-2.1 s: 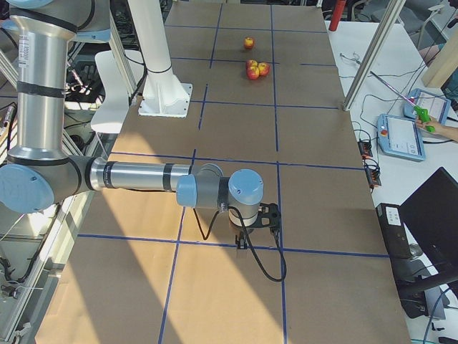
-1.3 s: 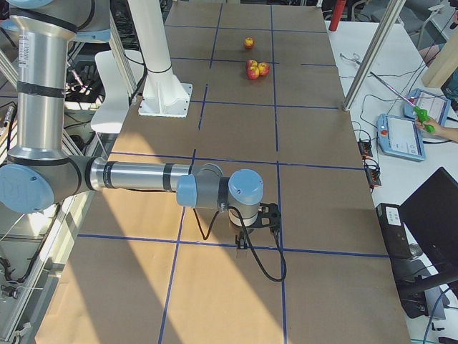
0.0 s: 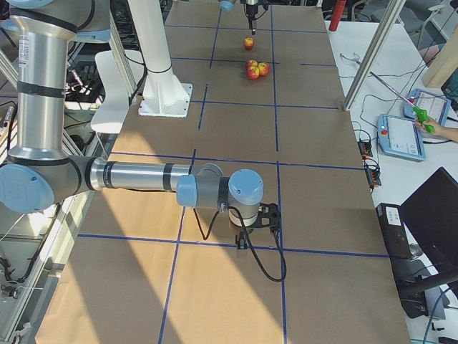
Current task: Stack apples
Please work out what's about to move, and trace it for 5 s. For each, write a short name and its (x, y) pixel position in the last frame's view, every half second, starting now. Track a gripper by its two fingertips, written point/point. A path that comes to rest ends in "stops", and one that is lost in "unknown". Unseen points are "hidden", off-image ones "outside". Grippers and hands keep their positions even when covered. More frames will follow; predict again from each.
red-yellow apple: (248, 43) (248, 43) (248, 43) (248, 43) (249, 41) (252, 43) (256, 54) (256, 59) stops
robot's left gripper: (249, 37)/(251, 42) (248, 41)/(251, 46) (247, 45)/(250, 51) (247, 47)/(249, 53) (248, 47)/(249, 51) (253, 47)/(255, 51) (255, 60)/(258, 65) (255, 64)/(257, 69) stops

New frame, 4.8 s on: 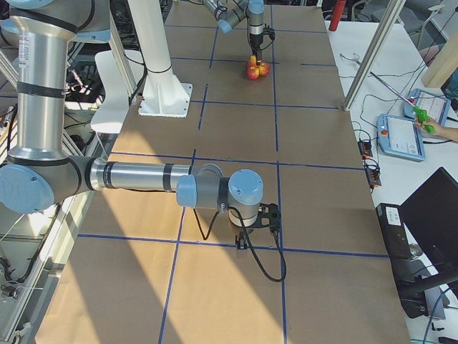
robot's left gripper: (253, 63)/(256, 70) (256, 58)/(259, 64) (263, 35)/(265, 41) (261, 9)/(259, 16) outside/(253, 1) outside stops

